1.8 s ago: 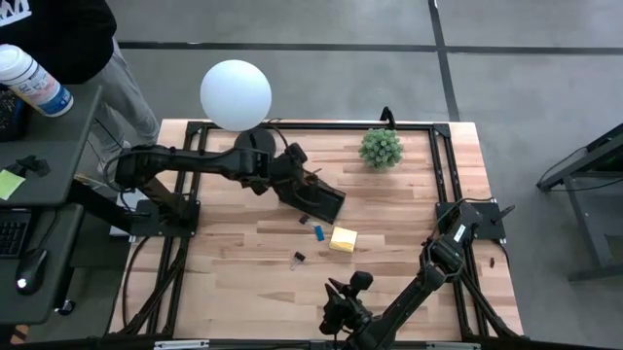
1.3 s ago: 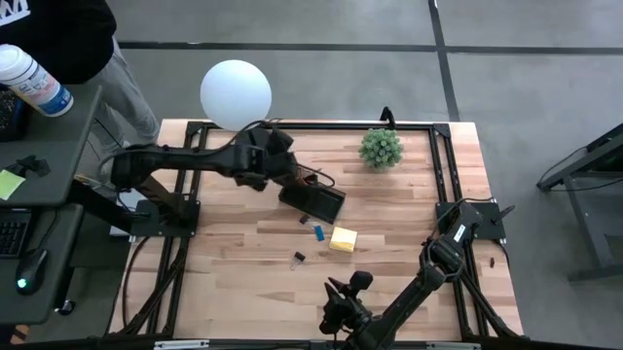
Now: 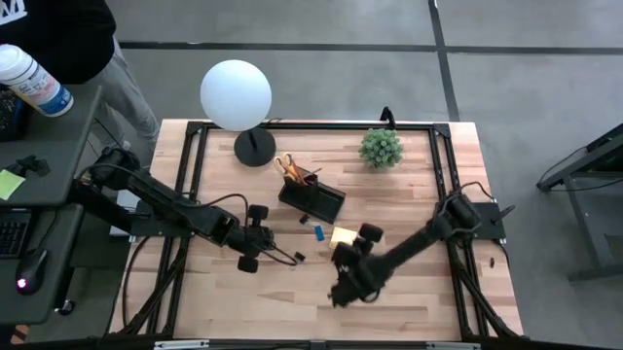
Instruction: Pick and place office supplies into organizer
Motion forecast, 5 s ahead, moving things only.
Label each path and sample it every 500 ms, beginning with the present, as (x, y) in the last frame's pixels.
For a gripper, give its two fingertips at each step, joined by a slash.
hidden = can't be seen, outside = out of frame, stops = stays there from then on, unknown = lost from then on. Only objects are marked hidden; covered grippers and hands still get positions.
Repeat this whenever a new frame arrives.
robot's left gripper: (272, 240)/(272, 241) (275, 241)/(275, 242) (272, 241)/(272, 242) (272, 242)/(272, 243) (272, 242)/(272, 243) (271, 242)/(271, 242) (265, 240)/(265, 240) (264, 239)/(264, 240) (262, 244)/(262, 244) stops
robot's right gripper: (353, 246)/(355, 242) (337, 244)/(338, 238) (336, 245)/(341, 231) (338, 249)/(341, 236) (337, 248)/(339, 240) (339, 245)/(339, 244) (321, 233)/(321, 232) (317, 202)/(317, 201) (316, 203)/(317, 202) (318, 203)/(319, 202) (320, 207)/(321, 205)

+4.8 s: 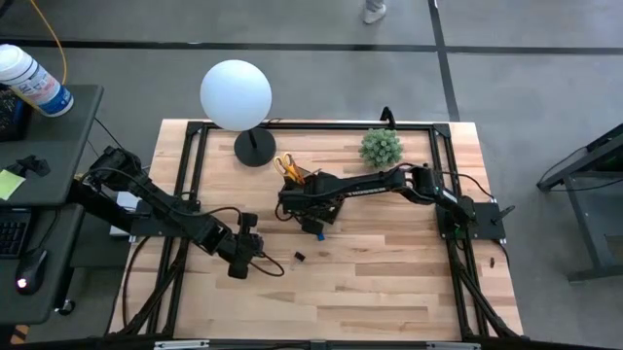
robot's right gripper: (319, 205)/(319, 204) (320, 211)/(320, 210) (319, 215)/(320, 210) (320, 217)/(323, 204) (321, 215)/(325, 202) (322, 216)/(326, 200) (314, 237)/(320, 221) (315, 241)/(328, 231) stops

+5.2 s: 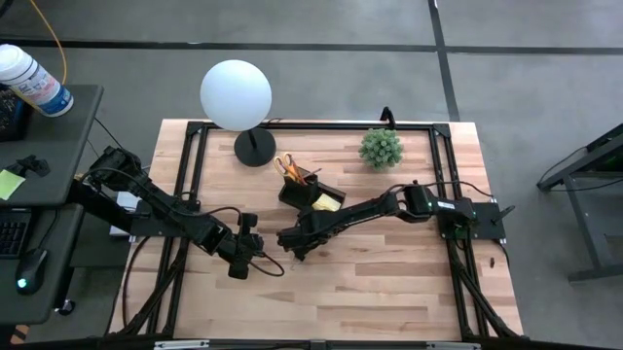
robot's right gripper: (314, 237)/(325, 231) (318, 235)/(323, 232) (319, 235)/(323, 233) (317, 235)/(320, 232) (296, 219)/(298, 215) (292, 208)/(294, 203) (294, 202)/(296, 197) (295, 199)/(297, 195) (298, 200)/(300, 194) (298, 202)/(301, 194) (300, 216)/(301, 209)

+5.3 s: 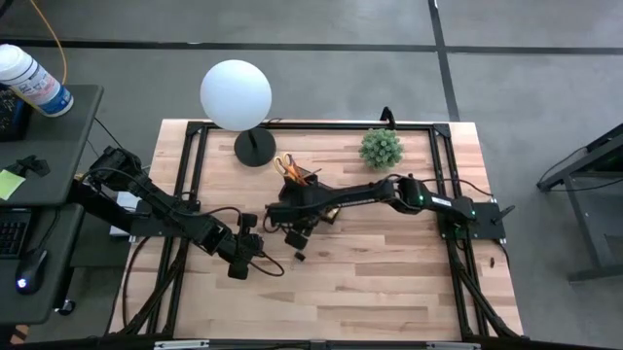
robot's right gripper: (305, 228)/(308, 222) (304, 229)/(308, 223) (305, 229)/(309, 223) (307, 228)/(308, 227) (302, 227)/(302, 227) (292, 211)/(292, 211) (293, 201)/(293, 201) (297, 199)/(297, 199) (298, 201)/(299, 198) (298, 208)/(299, 206) (306, 245)/(306, 243)

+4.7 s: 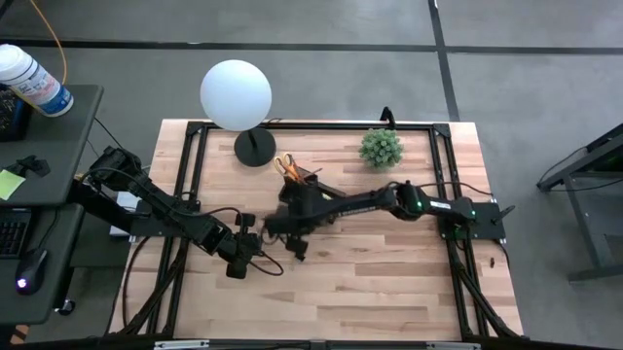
robot's left gripper: (258, 248)/(257, 248) (255, 247)/(255, 247) (252, 249)/(252, 249) (249, 253)/(249, 254) (248, 255)/(248, 255) (248, 255)/(248, 255) (248, 255)/(248, 255) (248, 255)/(248, 255) (248, 255)/(248, 255) (244, 253)/(244, 254) (240, 259)/(240, 260)
robot's right gripper: (302, 220)/(302, 219) (305, 256)/(305, 254) (303, 263)/(303, 262) (300, 265)/(299, 264) (298, 262)/(294, 257) (298, 263)/(294, 260) (298, 262)/(294, 259) (297, 260)/(297, 260) (297, 255)/(297, 255) (293, 236)/(293, 236) (288, 203)/(288, 203)

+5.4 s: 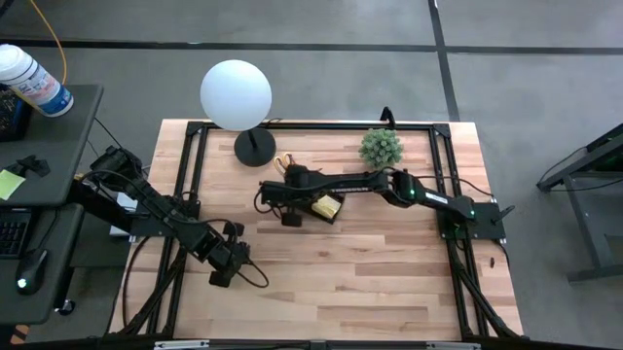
robot's left gripper: (240, 259)/(240, 259) (240, 259)/(240, 259) (240, 259)/(240, 259) (241, 256)/(241, 257) (257, 237)/(257, 238) (253, 248)/(253, 248) (262, 224)/(262, 224) (250, 209)/(250, 209) (245, 203)/(245, 203) stops
robot's right gripper: (290, 197)/(290, 197) (290, 197)/(291, 196) (290, 201)/(292, 196) (304, 213)/(304, 213) (313, 220)/(313, 219) (311, 240)/(311, 239) (318, 241)/(318, 241) (316, 242)/(316, 242) (314, 242)/(314, 242) (312, 234)/(312, 234) (329, 223)/(329, 223)

